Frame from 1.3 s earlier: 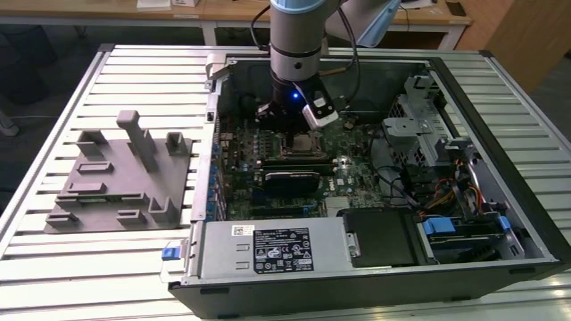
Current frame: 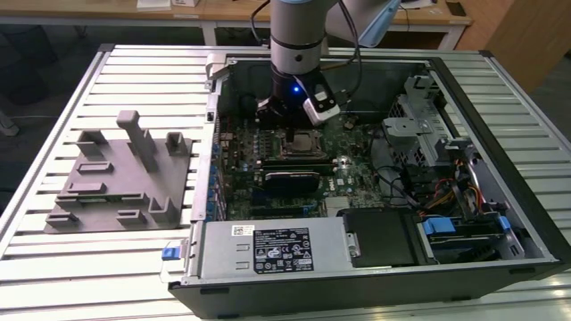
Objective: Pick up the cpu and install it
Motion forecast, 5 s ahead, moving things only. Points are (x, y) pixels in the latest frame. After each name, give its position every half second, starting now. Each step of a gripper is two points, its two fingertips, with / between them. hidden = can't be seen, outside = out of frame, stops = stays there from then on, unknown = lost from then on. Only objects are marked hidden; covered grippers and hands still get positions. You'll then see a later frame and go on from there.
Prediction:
gripper: (289, 143)/(289, 143) (290, 140)/(289, 140) (290, 137)/(290, 137) (291, 134)/(291, 134) (292, 132)/(291, 132) (293, 132)/(293, 132) (299, 132)/(299, 132) (304, 132)/(303, 132) stops

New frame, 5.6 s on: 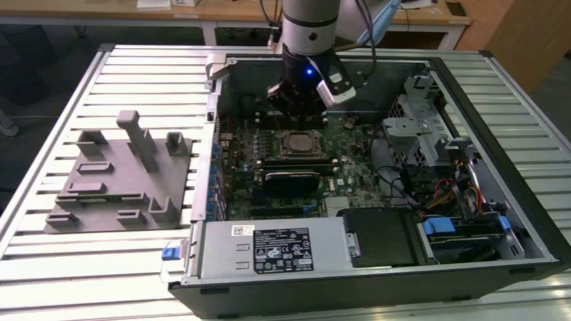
gripper: (300, 132)/(299, 132) (293, 132)/(293, 132) (287, 132)/(286, 132) (281, 133)/(281, 133) (276, 133)/(276, 133) (273, 133)/(272, 133) (272, 133)/(272, 133) (271, 131)/(271, 131) (269, 128)/(268, 128) (267, 126)/(267, 126) (266, 123)/(266, 123)

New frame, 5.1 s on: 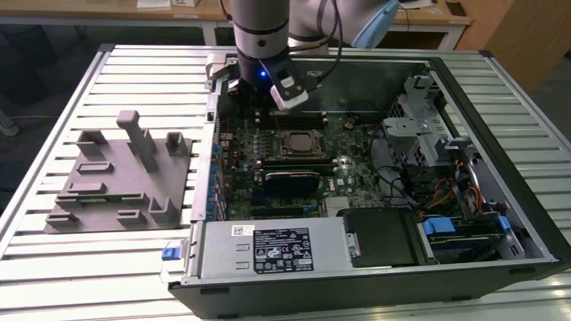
metal CPU socket lever: (277, 121) (277, 121) (277, 121) (277, 121) (278, 121) (281, 120) (285, 120) (292, 123) stops
gripper: (266, 122)/(266, 122) (266, 119)/(266, 119) (266, 117)/(266, 118) (267, 116)/(267, 116) (271, 116)/(271, 116) (275, 116)/(275, 116) (280, 116)/(280, 116) (284, 117)/(284, 117) (284, 117)/(284, 117) (286, 119)/(286, 119) (288, 120)/(288, 120)

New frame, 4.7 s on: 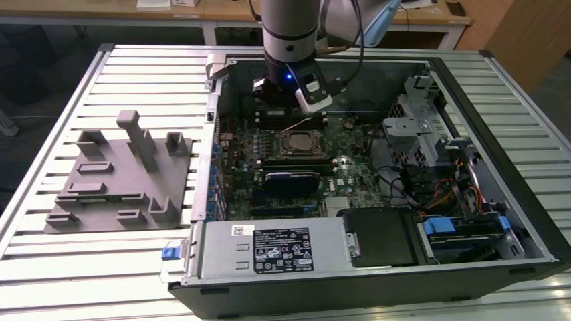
gripper: (287, 120)/(287, 120) (289, 121)/(289, 121) (292, 122)/(291, 122) (294, 123)/(294, 123) (296, 124)/(296, 124) (297, 125)/(297, 125) (299, 127)/(298, 127) stops

